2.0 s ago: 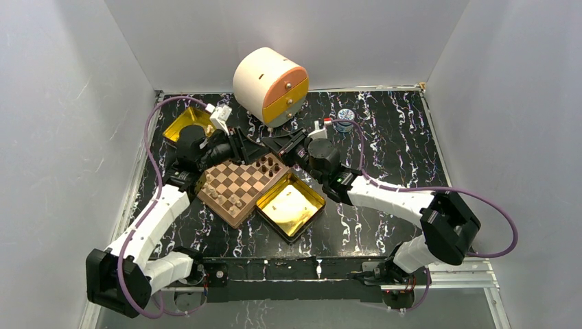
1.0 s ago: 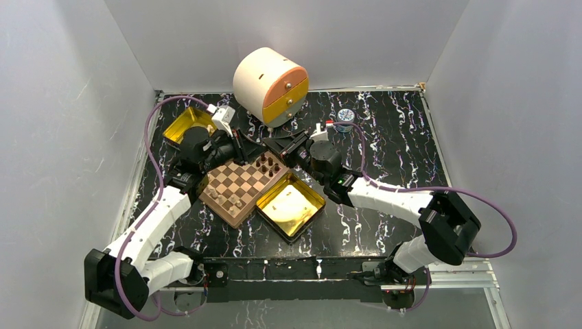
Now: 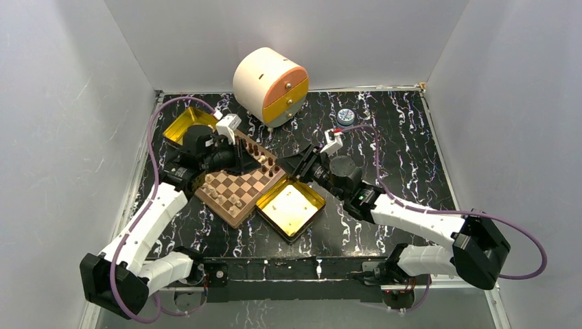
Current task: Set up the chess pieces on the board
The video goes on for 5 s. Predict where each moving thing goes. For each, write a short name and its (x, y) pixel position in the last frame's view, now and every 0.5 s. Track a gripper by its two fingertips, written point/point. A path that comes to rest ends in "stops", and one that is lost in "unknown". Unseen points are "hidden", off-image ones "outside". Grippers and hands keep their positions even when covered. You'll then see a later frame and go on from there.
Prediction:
robot's left gripper: (260, 164)/(261, 164) (238, 177)/(239, 178) (228, 179)/(229, 179) (221, 182)/(223, 183) (217, 183)/(219, 184) (215, 184)/(216, 185) (213, 184)/(215, 185) (213, 184)/(215, 185) (212, 182)/(216, 184) (216, 177)/(220, 178) (207, 144)/(217, 144)
robot's right gripper: (276, 160)/(283, 162) (285, 171)/(294, 166) (294, 180)/(312, 168) (295, 181)/(314, 169) (297, 180)/(316, 169) (297, 179)/(317, 168) (298, 179)/(317, 167) (298, 179)/(317, 167) (298, 179)/(317, 167) (298, 179)/(317, 167) (298, 183)/(319, 174)

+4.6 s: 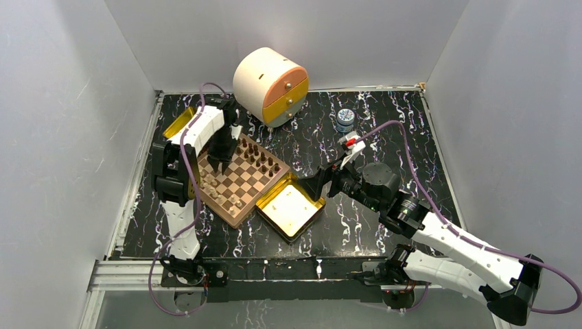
light wooden chess piece: hidden hidden (209, 129) (209, 129) (209, 129) (209, 129) (209, 129) (208, 129) (204, 120) (205, 113) (233, 130)
robot's left gripper: (217, 173)/(222, 174) (191, 137)/(207, 135) (177, 134)/(191, 130) (195, 133)/(200, 132) (200, 132)/(207, 130) (203, 130)/(208, 128) (205, 130)/(210, 129) (207, 131)/(209, 131) (205, 129)/(207, 129) (201, 116)/(203, 115) (240, 135)/(241, 134)
robot's right gripper: (298, 179)/(317, 167) (298, 183)/(319, 176) (305, 188)/(328, 183) (305, 188)/(329, 182) (302, 185)/(326, 178) (300, 184)/(324, 178) (300, 184)/(324, 177) (299, 183)/(323, 176) (299, 183)/(323, 176) (299, 180)/(323, 173) (295, 177)/(314, 155)

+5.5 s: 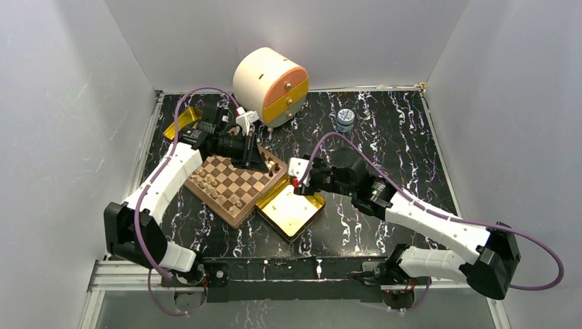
light wooden chess piece: (271, 165) (272, 180) (268, 178) (269, 170) (270, 167) (268, 164) hidden (226, 197) (227, 202) stops
robot's left gripper: (267, 170)/(269, 170) (271, 183)/(272, 183) (271, 185)/(272, 185) (270, 172)/(271, 172) (269, 168)/(271, 168) (259, 161)/(261, 161) (229, 176)/(231, 176) (224, 197)/(226, 197) (224, 203)/(226, 203) stops
robot's right gripper: (289, 180)/(292, 163) (281, 182)/(280, 166) (273, 181)/(273, 176) (271, 173)/(272, 168) (270, 171)/(272, 167) (266, 181)/(276, 162) (281, 185)/(298, 162) (285, 193)/(302, 172) stops

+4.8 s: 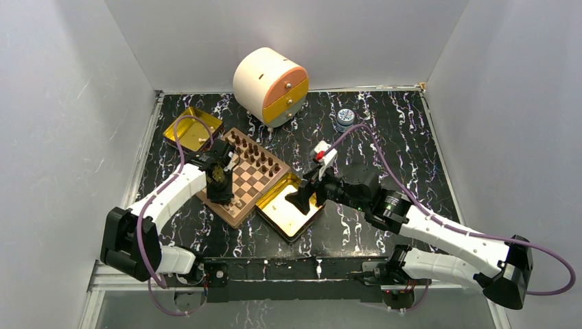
robot's left gripper: (225, 204)/(227, 204) (225, 204)/(227, 204) (225, 204)/(227, 204) (225, 204)/(227, 204) (225, 203)/(227, 203) (224, 203)/(227, 203) (224, 197)/(230, 197) (216, 155)/(221, 154) (196, 133)/(200, 132) (207, 130)/(212, 129) (207, 128)/(212, 127)

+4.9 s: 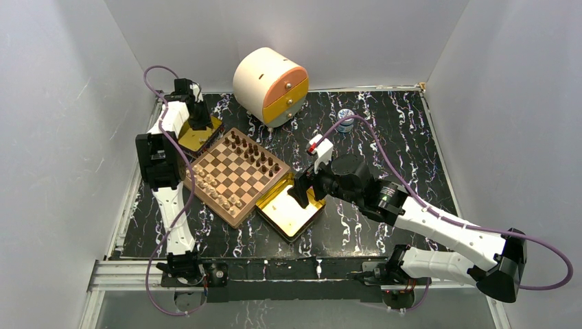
light wooden chess piece: hidden hidden hidden (199, 113) hidden hidden hidden (219, 181) (219, 184) (219, 187) (219, 189)
robot's left gripper: (207, 129)/(212, 127) (208, 131)/(213, 129) (211, 130)/(213, 130) (203, 115)/(205, 114) (208, 124)/(211, 123) (220, 150)/(222, 150) (221, 173)/(224, 173) (221, 180)/(224, 179) (219, 184)/(222, 184) stops
robot's right gripper: (288, 190)/(308, 173) (288, 189)/(308, 172) (288, 189)/(308, 171) (289, 187)/(309, 170) (288, 185)/(309, 171) (291, 189)/(311, 177) (296, 193)/(316, 181) stops

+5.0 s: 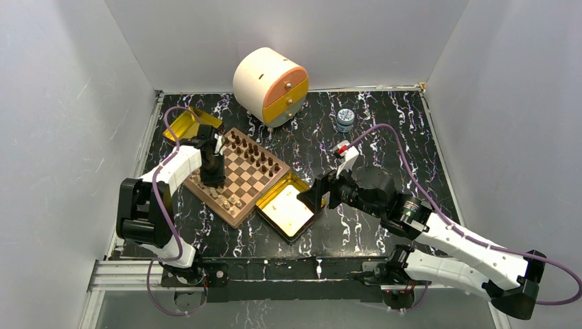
robot's left gripper: (218, 187)/(222, 187) (217, 188)/(222, 187) (218, 182)/(223, 181) (221, 182)/(225, 182) (219, 183)/(223, 183) (219, 183)/(222, 183) (219, 184)/(222, 184) (219, 172)/(223, 171) (206, 133)/(211, 132) (193, 135)/(199, 133) (196, 139)/(203, 137)
robot's right gripper: (298, 195)/(317, 182) (298, 195)/(317, 182) (297, 195)/(317, 183) (298, 195)/(317, 182) (298, 195)/(317, 182) (298, 195)/(317, 182) (298, 194)/(318, 182) (298, 194)/(318, 182) (299, 194)/(319, 181) (299, 189)/(321, 176) (296, 182)/(319, 169)

